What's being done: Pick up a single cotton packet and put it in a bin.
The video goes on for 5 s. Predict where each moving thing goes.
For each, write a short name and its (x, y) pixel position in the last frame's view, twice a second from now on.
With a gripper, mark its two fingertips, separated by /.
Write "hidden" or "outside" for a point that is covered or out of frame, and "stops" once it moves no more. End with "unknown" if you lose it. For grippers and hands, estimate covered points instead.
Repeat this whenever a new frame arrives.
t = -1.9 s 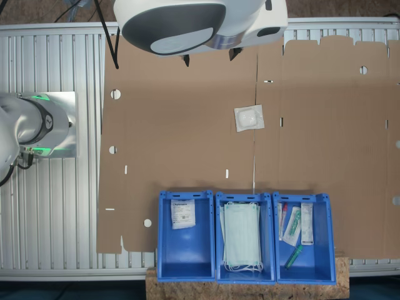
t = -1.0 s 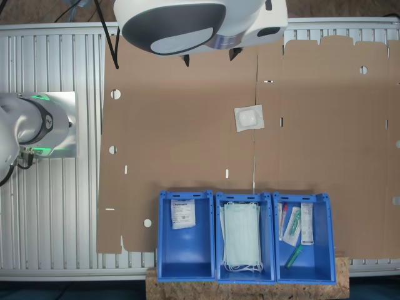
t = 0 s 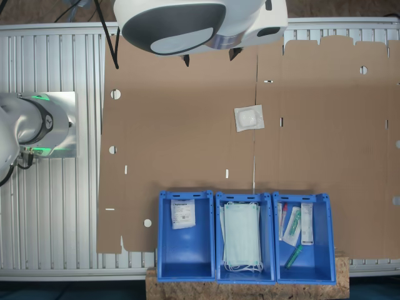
gripper: (230, 58)/(189, 63) (230, 58)/(189, 63) (230, 58)/(189, 63) (230, 58)/(189, 63) (230, 58)/(189, 63) (231, 59)/(190, 64) (241, 69)/(206, 73) (250, 81)/(219, 85) (268, 91)/(238, 95) (280, 95)/(251, 100) (279, 97)/(251, 103)

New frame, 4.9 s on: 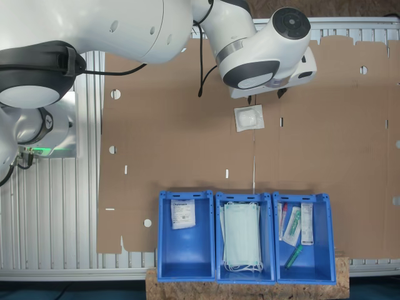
gripper: (279, 97)/(250, 103) (281, 102)/(253, 108) (269, 114)/(241, 118) (261, 109)/(234, 114) (258, 110)/(232, 113) (259, 116)/(232, 119) (261, 119)/(235, 121) (261, 118)/(235, 121) (261, 118)/(235, 121) (261, 118)/(235, 121) (255, 119)/(241, 120)

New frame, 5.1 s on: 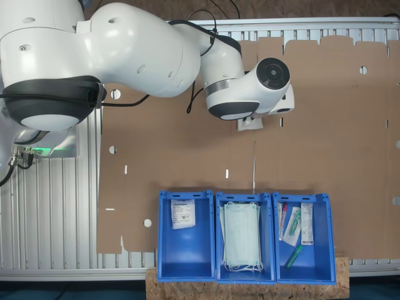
white cotton packet: (249, 118) (249, 118) (250, 117) (256, 112) (252, 110) hidden hidden hidden hidden hidden hidden
gripper: (252, 119)/(244, 120) (250, 119)/(247, 119) (251, 119)/(247, 119) (256, 115)/(252, 115) (252, 112)/(248, 112) (230, 142)/(226, 142) (219, 185)/(215, 184) (206, 218)/(202, 217) (198, 232)/(194, 231) stops

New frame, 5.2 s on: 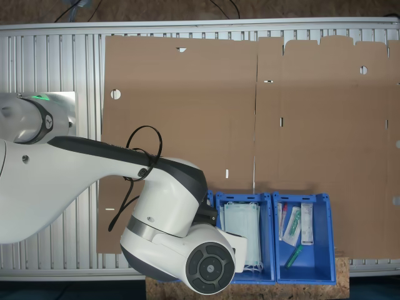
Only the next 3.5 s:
gripper: (197, 233)/(193, 232) (204, 234)/(186, 231) (210, 235)/(180, 230) stops

